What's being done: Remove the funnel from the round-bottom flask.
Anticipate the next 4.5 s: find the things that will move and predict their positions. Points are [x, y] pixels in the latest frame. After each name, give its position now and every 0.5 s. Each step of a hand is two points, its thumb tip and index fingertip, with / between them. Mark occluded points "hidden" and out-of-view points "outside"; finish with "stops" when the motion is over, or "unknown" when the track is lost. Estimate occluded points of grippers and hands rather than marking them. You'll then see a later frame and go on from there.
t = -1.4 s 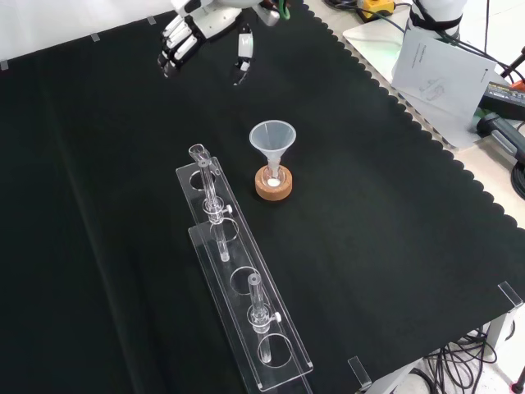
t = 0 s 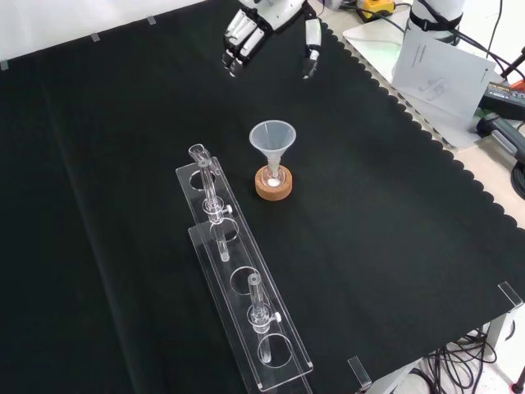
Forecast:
translucent plastic funnel: [272, 143] [272, 143] [272, 143] [272, 143] [272, 143] [272, 143] [272, 143] [272, 141] [274, 135] [275, 121]
five-fingered robot hand: [305, 78]/[234, 76] [322, 94]/[247, 94] [321, 113]/[245, 118] [317, 128]/[241, 135] [317, 138]/[240, 147] [311, 142]/[238, 150] [306, 146]/[236, 154] [300, 148]/[241, 154] [300, 143]/[241, 145] [301, 129]/[241, 130]

